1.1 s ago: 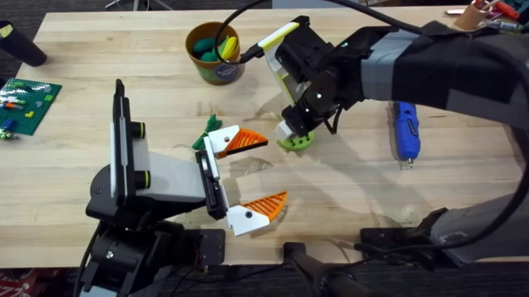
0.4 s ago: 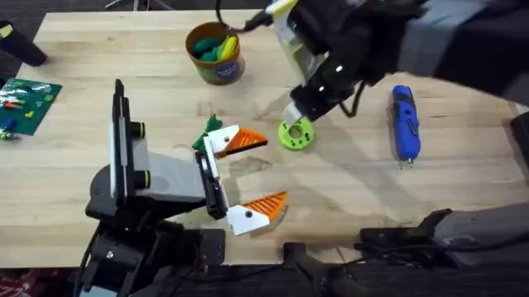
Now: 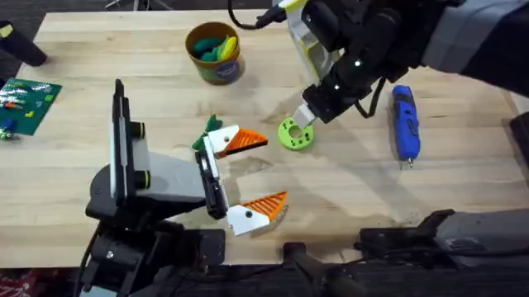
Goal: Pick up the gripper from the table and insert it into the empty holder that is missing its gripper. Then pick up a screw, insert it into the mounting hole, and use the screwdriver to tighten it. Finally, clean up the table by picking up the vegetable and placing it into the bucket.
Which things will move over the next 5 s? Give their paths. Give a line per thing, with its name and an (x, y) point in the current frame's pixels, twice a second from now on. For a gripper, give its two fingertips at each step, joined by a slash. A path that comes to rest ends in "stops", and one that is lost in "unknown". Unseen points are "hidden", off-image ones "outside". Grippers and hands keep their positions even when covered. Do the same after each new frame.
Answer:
robot's right gripper: (307, 119)/(323, 107) (308, 130)/(323, 119) (303, 135)/(317, 126) (300, 138)/(314, 130) (300, 137)/(312, 130) (300, 138)/(310, 131) (299, 138)/(308, 132) (302, 136)/(306, 134) (304, 135)/(304, 135) (305, 129)/(305, 129) (310, 82)/(310, 82)

